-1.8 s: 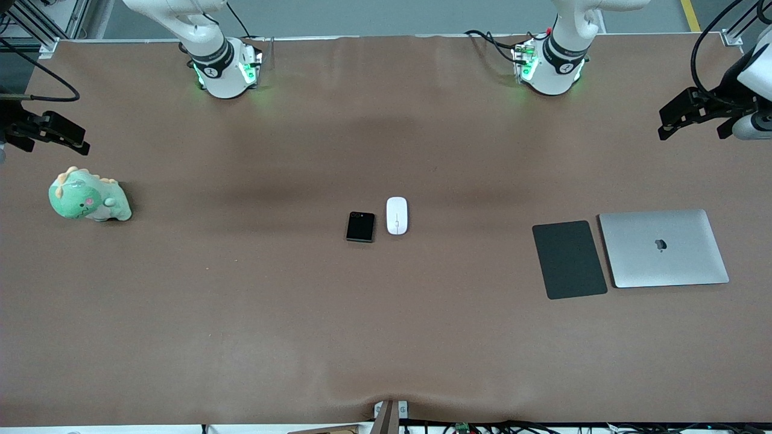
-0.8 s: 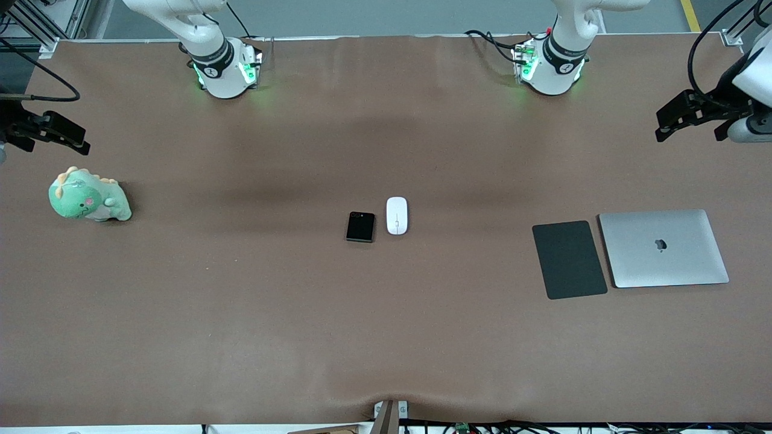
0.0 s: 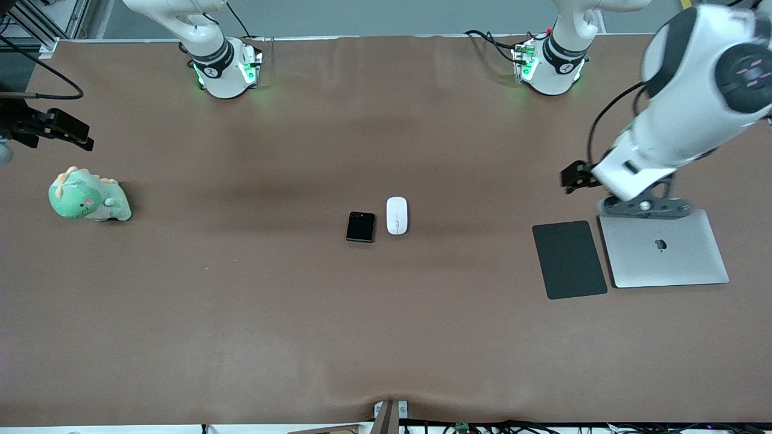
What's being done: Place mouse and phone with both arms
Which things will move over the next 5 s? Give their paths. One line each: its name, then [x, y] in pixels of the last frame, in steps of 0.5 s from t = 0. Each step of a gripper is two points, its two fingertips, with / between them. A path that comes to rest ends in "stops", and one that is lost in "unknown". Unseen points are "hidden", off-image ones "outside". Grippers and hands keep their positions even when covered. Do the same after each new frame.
white computer mouse: [397, 216] [397, 216] [397, 216] [397, 216] [397, 216] [397, 216] [406, 229] [417, 242] [481, 257] [538, 265] [565, 255]
robot's left gripper: [572, 188]/[619, 190] [497, 214]/[537, 217] [430, 211]/[465, 209] [395, 208]/[426, 205] [386, 213]/[413, 210] [383, 216]/[407, 214] [385, 218]/[404, 217] [404, 244]/[424, 240] [472, 268]/[494, 263] [534, 272]/[556, 267] [555, 258]/[576, 253]
robot's right gripper: [40, 144]/[91, 146] [42, 144]/[92, 146] [45, 144]/[95, 146] [43, 138]/[91, 141] [42, 139]/[89, 142] [41, 146]/[88, 150] [51, 158]/[95, 162] [71, 168]/[112, 172] [115, 191]/[150, 196] [150, 214]/[185, 217] [212, 223]/[246, 224]

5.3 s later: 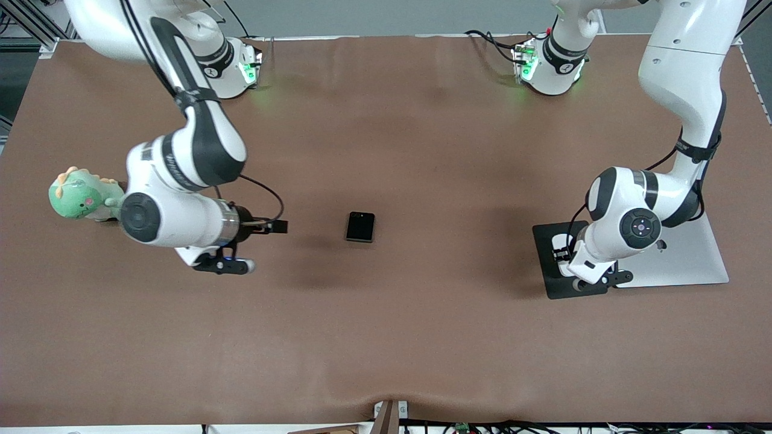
small black phone: [361, 227] [361, 227] [361, 227] [361, 227] [361, 227] [356, 229] [344, 235] [298, 243] [241, 239] [208, 233] [197, 228]
robot's left gripper: [556, 258]/[577, 254] [564, 260]/[585, 257] [565, 262]/[585, 259] [560, 263]/[581, 259] [571, 273]/[604, 268] [627, 259]/[670, 250] [654, 201]/[705, 195] [668, 154]/[722, 149] [664, 143]/[718, 138] [682, 138]/[737, 131] [684, 138]/[738, 131]
robot's right gripper: [252, 225]/[285, 227] [290, 229]/[323, 230] [320, 234]/[352, 236] [335, 232]/[366, 233] [346, 230]/[375, 231] [347, 230]/[371, 232] [331, 238]/[356, 241] [287, 247]/[313, 250] [226, 244]/[253, 244] [193, 238]/[218, 236] [173, 234]/[197, 231]

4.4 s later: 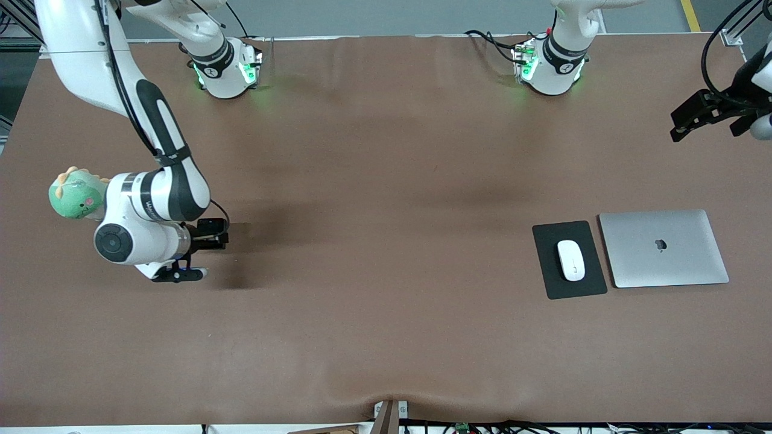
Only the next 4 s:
small black phone: [211, 234] [200, 230] [188, 225] [177, 221] stops
robot's right gripper: [199, 240]/[225, 238] [177, 236]/[201, 233] [169, 229]/[193, 226] [161, 226]/[186, 223] [140, 246]/[171, 242] [103, 258]/[138, 253] [72, 256]/[111, 250] [43, 228]/[86, 227] [33, 176]/[79, 174]

